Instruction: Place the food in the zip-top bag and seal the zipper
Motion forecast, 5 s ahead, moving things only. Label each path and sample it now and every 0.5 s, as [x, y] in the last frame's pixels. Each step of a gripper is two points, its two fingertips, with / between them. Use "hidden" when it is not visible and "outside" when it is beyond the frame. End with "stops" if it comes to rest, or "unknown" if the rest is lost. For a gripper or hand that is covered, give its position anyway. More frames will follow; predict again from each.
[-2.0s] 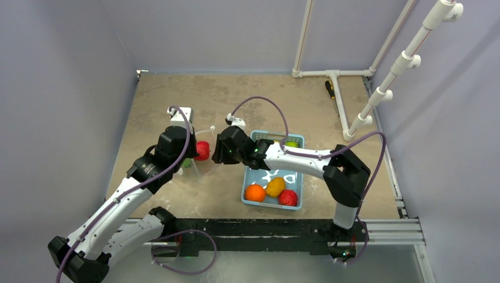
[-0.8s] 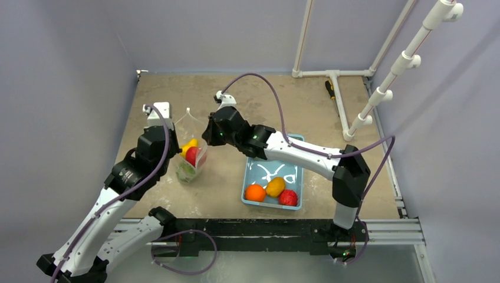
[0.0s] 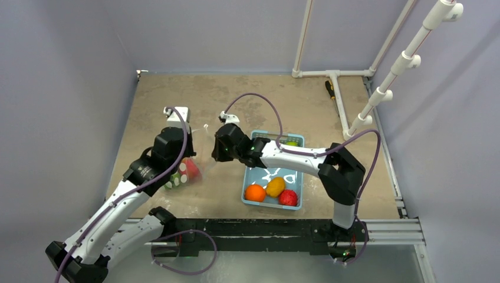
orange: [255, 193] [255, 193] [255, 193] [255, 193] [255, 193] [255, 193] [255, 193] [252, 183] [239, 166] [219, 148] [205, 146]
robot's right gripper: [212, 154]/[215, 154] [218, 144]/[228, 143] [239, 159]/[251, 159] [250, 176]/[263, 176] [250, 185]/[265, 184] [247, 192]/[264, 190] [250, 194]/[261, 192] [252, 186]/[266, 185] [236, 161]/[250, 162] [214, 148]/[228, 148] [200, 146]/[214, 144]

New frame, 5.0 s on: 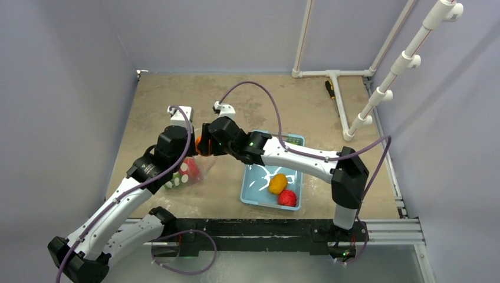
orange: [205, 145] [202, 159] stops
golden-yellow lemon: [277, 184] [277, 184] [277, 184] [277, 184] [277, 184] [277, 184] [277, 184] [269, 176] [255, 160] [241, 144] [221, 137]
robot's right gripper: [200, 145]/[214, 144] [193, 149]/[214, 146] [196, 144]/[217, 142] [217, 146]/[238, 146] [247, 166]/[268, 168] [261, 175]/[281, 179] [267, 179]/[287, 183] [267, 181]/[283, 183] [260, 168]/[275, 171] [236, 139]/[251, 142] [212, 129]/[227, 130]

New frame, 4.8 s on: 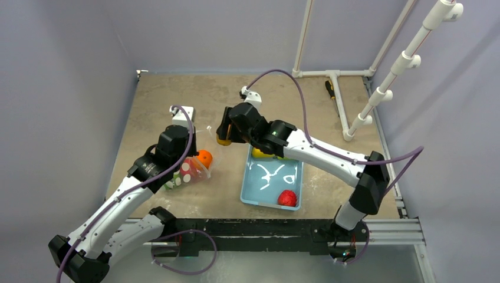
clear zip-top bag: [194, 159] [192, 159] [190, 159] [188, 159] [188, 159] [188, 159] [190, 159] [190, 159] [190, 159] [190, 158] [200, 143]
orange: [202, 159] [201, 159] [199, 159] [198, 159] [197, 159] [197, 159] [198, 159] [198, 159] [198, 159] [198, 157] [201, 136]
golden-yellow lemon: [226, 135] [213, 141] [203, 147] [198, 151] [193, 155] [192, 156] hidden hidden hidden hidden [199, 140]
red apple: [188, 168] [187, 169] [185, 169] [184, 169] [184, 169] [184, 169] [184, 169] [184, 169] [184, 169] [186, 167] [211, 149]
round green fruit: [173, 180] [172, 180] [171, 181] [170, 181] [170, 181] [170, 181] [170, 181] [170, 181] [170, 181] [173, 180] [208, 169]
robot's left gripper: [195, 137]/[195, 137] [194, 137]/[194, 137] [191, 136]/[191, 136] [189, 135]/[189, 135] [187, 135]/[187, 135] [189, 135]/[189, 135] [191, 135]/[191, 135] [191, 136]/[191, 136] [191, 136]/[191, 136] [189, 136]/[189, 136] [179, 132]/[179, 132]
robot's right gripper: [219, 130]/[234, 132] [203, 132]/[217, 132] [193, 143]/[207, 143] [187, 149]/[200, 148] [184, 150]/[203, 150] [189, 147]/[208, 148] [206, 150]/[224, 151] [209, 148]/[223, 150] [211, 155]/[218, 155] [213, 150]/[213, 150] [206, 122]/[206, 122]

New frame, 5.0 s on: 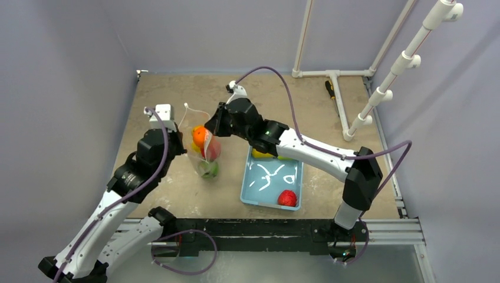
orange: [201, 135] [201, 143] [202, 151] [188, 146] [184, 151] hidden hidden hidden hidden hidden hidden
golden-yellow lemon: [198, 140] [203, 135] [208, 131] [198, 126] [192, 136] [195, 140] stops
red apple: [211, 149] [216, 147] [221, 145] [206, 142] [196, 154] [197, 158] stops
round green fruit: [208, 169] [214, 167] [221, 165] [203, 163] [183, 170] stops
robot's left gripper: [181, 132]/[181, 132] [182, 143]/[182, 143] [181, 136]/[181, 136] [175, 128]/[175, 128] [182, 124]/[182, 124] [193, 132]/[193, 132] stops
robot's right gripper: [206, 124]/[206, 124] [215, 130]/[215, 130] [215, 121]/[215, 121] [214, 118]/[214, 118] [214, 133]/[214, 133] [217, 139]/[220, 139] [227, 129]/[242, 130] [246, 144]/[263, 150] [255, 148]/[271, 159] [259, 142]/[274, 155] [263, 139]/[277, 153]

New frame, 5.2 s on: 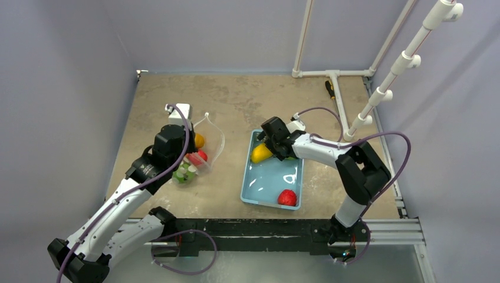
long yellow mango: [264, 152] [261, 152] [263, 146] [264, 134] [242, 123] [222, 132] [206, 145] [202, 154] [207, 150] stops
robot's right gripper: [262, 137]/[275, 151] [265, 141]/[270, 146] [266, 136]/[271, 140] [270, 122]/[277, 126] [245, 109]/[252, 111] [222, 112]/[229, 112] [205, 132]/[212, 130] [195, 142]/[208, 140] [205, 134]/[223, 133] [234, 143]/[253, 146] [261, 140]/[280, 145]

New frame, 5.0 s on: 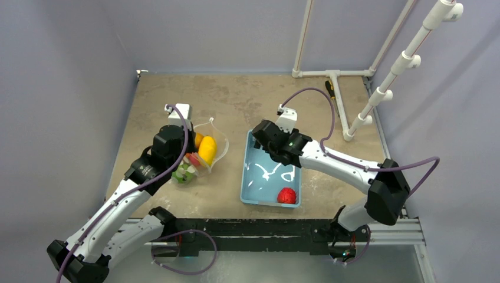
green pear: hidden [286, 149] [286, 149] [286, 149] [284, 149] [281, 147] [260, 136] [236, 129] [221, 137] [210, 140] [206, 142]
robot's right gripper: [261, 140]/[280, 145] [273, 134]/[292, 137] [272, 137]/[291, 138] [276, 143]/[295, 144] [280, 145]/[290, 145] [277, 140]/[288, 141] [263, 124]/[274, 124] [232, 120]/[244, 119] [215, 129]/[227, 128] [208, 132]/[220, 131] [200, 136]/[212, 135]

